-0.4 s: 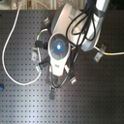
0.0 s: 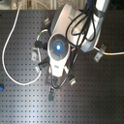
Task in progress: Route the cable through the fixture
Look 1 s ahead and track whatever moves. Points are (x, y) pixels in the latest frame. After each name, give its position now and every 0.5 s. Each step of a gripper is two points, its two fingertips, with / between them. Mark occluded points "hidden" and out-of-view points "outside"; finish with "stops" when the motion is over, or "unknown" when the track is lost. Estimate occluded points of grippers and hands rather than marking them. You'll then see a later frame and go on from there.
robot's right gripper: (61, 54)/(61, 53) (59, 55)/(59, 54) (57, 55)/(58, 54)

